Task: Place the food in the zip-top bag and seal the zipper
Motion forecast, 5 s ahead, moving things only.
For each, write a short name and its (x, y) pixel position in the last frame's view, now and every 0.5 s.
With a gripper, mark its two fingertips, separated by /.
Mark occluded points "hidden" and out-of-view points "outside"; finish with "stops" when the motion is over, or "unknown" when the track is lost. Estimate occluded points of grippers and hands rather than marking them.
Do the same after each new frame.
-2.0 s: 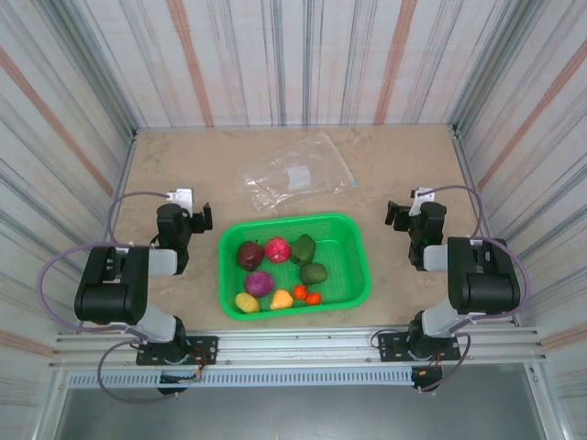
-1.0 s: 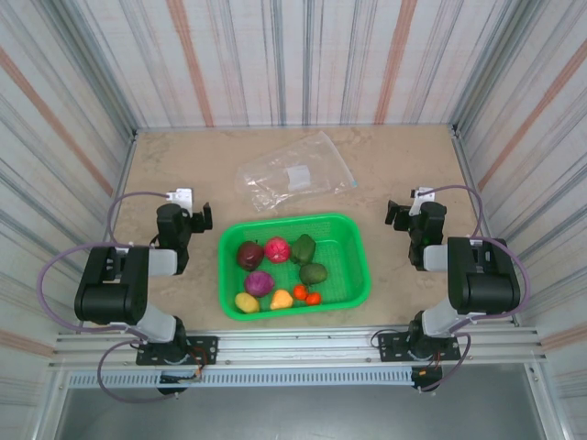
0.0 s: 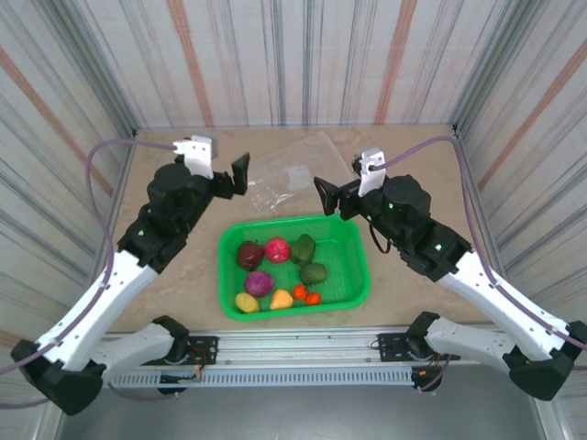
clear zip-top bag: (295, 172) (295, 172) (295, 172) (295, 172) (295, 172) (299, 164) (309, 144) (332, 124) (311, 162) (299, 173) (292, 174)
robot's left gripper: (207, 150)/(245, 155) (189, 208)/(224, 201) (220, 231)/(253, 227) (214, 236)/(246, 235) (214, 235)/(247, 232) (205, 226)/(239, 222) (204, 222)/(237, 214) (216, 205)/(248, 196) (239, 209)/(260, 188) (258, 192)/(267, 167) (267, 182)/(271, 170)
robot's right gripper: (318, 179)/(353, 164) (364, 197)/(399, 201) (350, 172)/(371, 186) (356, 144)/(364, 154) (347, 150)/(353, 160) (327, 161)/(329, 165) (344, 128)/(344, 128) (330, 92)/(330, 92) (289, 170)/(289, 170) (281, 163)/(281, 163) (275, 164)/(275, 164)

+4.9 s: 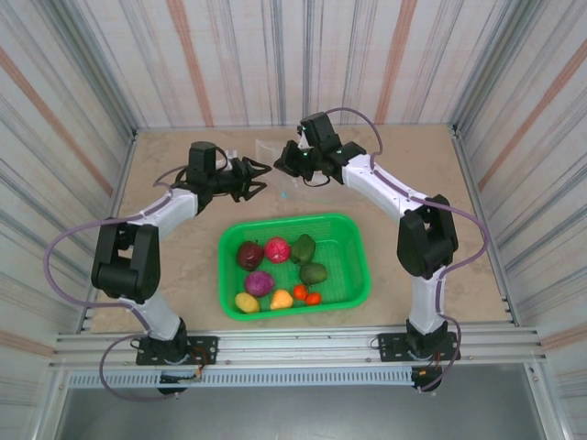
clear zip-top bag: (293, 174) (289, 174) (270, 143) (270, 157) (269, 164) (262, 173) (255, 182) (252, 184) (251, 186) (254, 182) (268, 169)
green avocado: (313, 273) (313, 273) (313, 273) (313, 273) (313, 273) (313, 273) (313, 273) (315, 271) (319, 269) (320, 213) (298, 158)
robot's left gripper: (266, 184)/(270, 169) (267, 176)/(267, 176) (243, 131)/(244, 131) (247, 141)/(247, 141) (267, 148)/(267, 148) (255, 169)/(256, 169) (252, 173)/(252, 172) (249, 175)/(249, 174) (249, 177)/(249, 177) (250, 174)/(250, 174) (265, 160)/(265, 160)
robot's right gripper: (275, 165)/(275, 165) (276, 164)/(276, 164) (280, 125)/(280, 125) (299, 148)/(312, 149) (313, 183)/(340, 181) (309, 264)/(335, 258) (310, 260)/(328, 256) (301, 273)/(327, 265) (307, 278)/(323, 273) (307, 233)/(323, 229) (289, 136)/(301, 143)

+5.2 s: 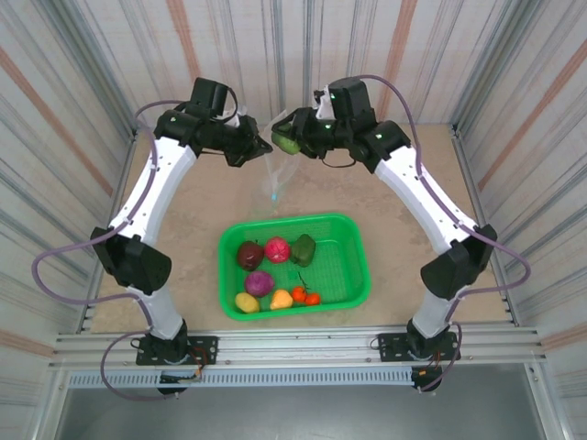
green avocado: (287, 140) (291, 140) (285, 173) (272, 211) stops
green bell pepper: (303, 249) (303, 249) (303, 249) (303, 249) (303, 249) (303, 250) (303, 251) (302, 249) (311, 237) (318, 208) (307, 141)
robot's left gripper: (270, 150)/(270, 150) (271, 134)/(271, 134) (278, 135)/(278, 135) (259, 138)/(259, 138) (254, 146)/(255, 146) (253, 150)/(253, 150) (253, 153)/(253, 153) (252, 154)/(252, 154) (252, 155)/(252, 155) (254, 154)/(255, 154) (277, 149)/(278, 149)
robot's right gripper: (274, 129)/(286, 141) (285, 127)/(304, 137) (281, 139)/(310, 146) (284, 141)/(312, 142) (310, 217)/(332, 217) (300, 242)/(323, 241) (294, 249)/(320, 246) (289, 251)/(313, 246) (300, 250)/(316, 246) (313, 211)/(329, 208) (291, 130)/(305, 133)

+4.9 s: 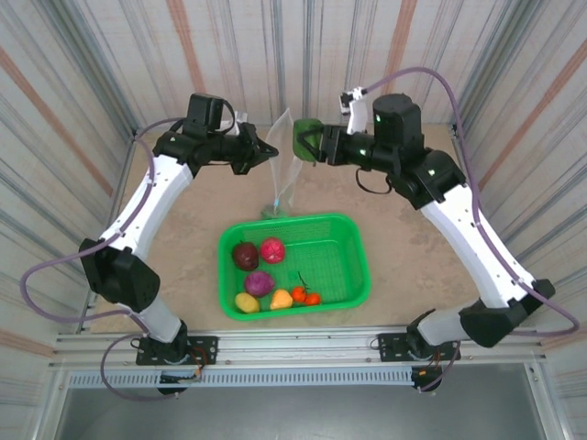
clear zip-top bag: (281, 165) (278, 164) (274, 162) (270, 159) (230, 148) (216, 176) (225, 192) (222, 196) (224, 201) stops
green avocado: (274, 214) (269, 213) (263, 213) (272, 210) (246, 200) (202, 229) (202, 243) (200, 244) stops
green bell pepper: (308, 140) (298, 143) (287, 146) (266, 201) (234, 182) (196, 209) (202, 228) stops
bright red round fruit: (272, 249) (272, 249) (272, 249) (272, 249) (272, 249) (272, 249) (272, 250) (273, 251) (274, 252) (283, 251) (303, 219)
robot's left gripper: (276, 153)/(276, 153) (278, 144)/(278, 144) (264, 138)/(264, 138) (258, 137)/(258, 137) (218, 132)/(219, 132) (232, 157)/(232, 157) (234, 162)/(234, 162) (228, 182)/(228, 182) (230, 186)/(230, 186) (231, 185)/(231, 185) (241, 178)/(241, 178)
robot's right gripper: (300, 139)/(315, 139) (279, 139)/(295, 145) (277, 140)/(304, 141) (263, 141)/(289, 139) (282, 167)/(308, 162) (291, 205)/(315, 198) (271, 250)/(299, 241) (264, 255)/(291, 247) (262, 250)/(285, 243) (271, 256)/(291, 249) (291, 228)/(313, 222)

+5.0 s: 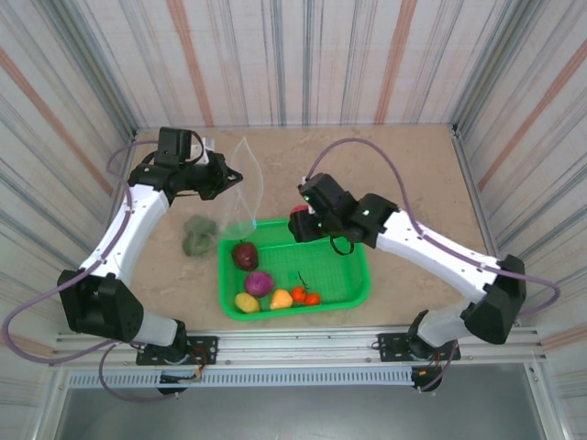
clear zip-top bag: (226, 200) (224, 201) (222, 201) (222, 203) (224, 206) (223, 207) (222, 201) (219, 196) (213, 205) (210, 212) (211, 210)
bright red round fruit: (303, 219) (279, 202) (254, 184) (254, 180) hidden hidden (216, 202) (209, 201) (213, 204) (217, 207) (218, 207)
robot's left gripper: (241, 178)/(241, 178) (238, 180)/(239, 180) (230, 180)/(230, 180) (231, 180)/(231, 180) (232, 174)/(232, 173) (234, 172)/(234, 172) (231, 171)/(231, 171) (211, 177)/(211, 177) (205, 193)/(205, 193) (203, 204)/(203, 203) (207, 203)/(207, 203)
robot's right gripper: (292, 227)/(313, 221) (244, 157)/(264, 158) (228, 173)/(248, 177) (243, 191)/(266, 190) (260, 183)/(285, 176) (230, 195)/(258, 185) (232, 189)/(260, 180) (284, 236)/(306, 225) (298, 280)/(318, 268) (298, 285)/(308, 279) (304, 271)/(306, 270)

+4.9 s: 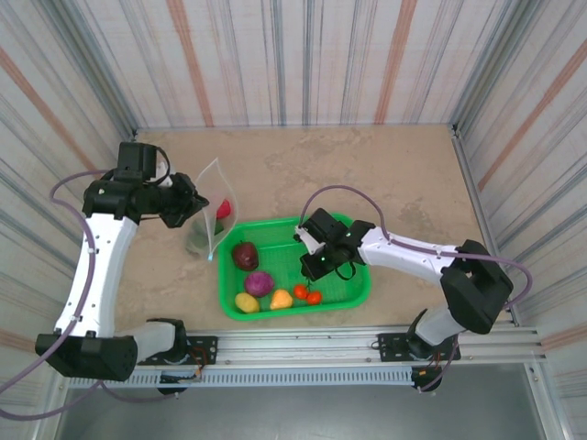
clear zip-top bag: (211, 211) (212, 209) (210, 205) (209, 201) (210, 199) (214, 198) (215, 199) (205, 205) (199, 219) (203, 231) (204, 231)
green avocado: (199, 244) (199, 244) (199, 245) (199, 246) (201, 247) (202, 247) (202, 248) (200, 251) (195, 261) (193, 265) (193, 266)
green bell pepper: (207, 228) (207, 228) (207, 229) (207, 229) (206, 230) (206, 231) (206, 231) (204, 233) (197, 244) stops
bright red round fruit: (218, 207) (218, 207) (217, 208) (215, 209) (214, 209) (213, 209) (212, 209) (209, 210) (203, 220) (203, 225) (204, 225)
pair of tomatoes on a vine: (307, 292) (305, 283) (274, 230) (243, 180) (219, 175) (218, 201) (217, 221) (215, 221) (212, 233) (210, 239) (210, 239)
robot's left gripper: (207, 203)/(207, 203) (209, 200)/(209, 200) (208, 196)/(208, 196) (202, 185)/(202, 185) (207, 175)/(207, 175) (207, 173)/(207, 173) (201, 175)/(201, 175) (191, 190)/(192, 190) (187, 212)/(187, 212) (199, 228)/(199, 228) (200, 223)/(200, 223)
robot's right gripper: (303, 273)/(306, 272) (304, 263)/(304, 263) (292, 205)/(292, 205) (256, 157)/(256, 157) (233, 154)/(233, 154) (221, 176)/(236, 175) (252, 213)/(269, 207) (260, 265)/(282, 251) (245, 258)/(269, 250) (237, 263)/(257, 257) (244, 251)/(264, 244)

